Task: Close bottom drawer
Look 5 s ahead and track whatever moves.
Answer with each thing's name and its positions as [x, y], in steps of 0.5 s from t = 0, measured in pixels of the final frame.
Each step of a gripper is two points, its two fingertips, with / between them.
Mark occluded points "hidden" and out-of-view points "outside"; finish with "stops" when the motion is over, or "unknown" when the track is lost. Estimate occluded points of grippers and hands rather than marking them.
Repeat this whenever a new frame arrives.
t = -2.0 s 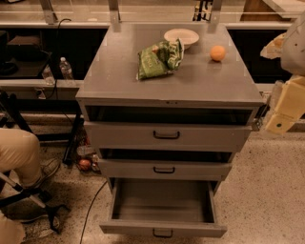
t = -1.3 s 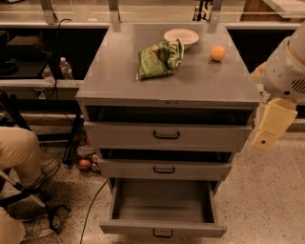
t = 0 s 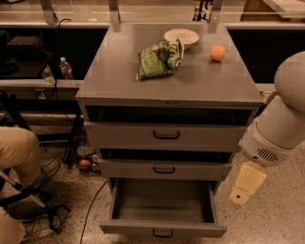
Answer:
robot gripper with yellow fingers: [234, 207]/[229, 197] [216, 221]/[212, 212] [195, 242]/[192, 236] [187, 242]/[184, 242] [183, 242]/[180, 242] stops

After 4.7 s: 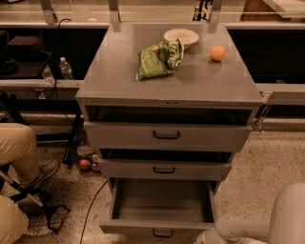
grey drawer with black handle: [163, 207] [163, 207] [163, 207] [163, 206] [163, 203] [163, 202] [163, 201] [163, 197] [163, 196] [163, 192] [163, 188]
robot gripper with yellow fingers: [184, 242]/[182, 242] [184, 242]/[182, 242] [185, 242]/[183, 240] [186, 241]/[184, 235] [184, 234]/[182, 228] [183, 232]/[181, 227] [183, 231]/[180, 225] [180, 225]/[178, 219] [179, 223]/[176, 218] [178, 219]/[175, 214] [176, 211]/[173, 206]

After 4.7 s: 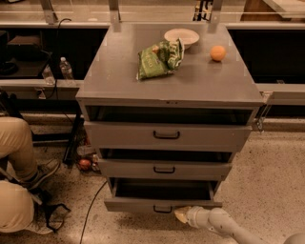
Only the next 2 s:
grey drawer with black handle: [163, 192] [163, 186] [163, 183] stops
robot gripper with yellow fingers: [177, 216]/[174, 211] [175, 208]/[173, 203] [175, 203]/[173, 198] [177, 202]/[175, 197] [181, 205]/[179, 200]

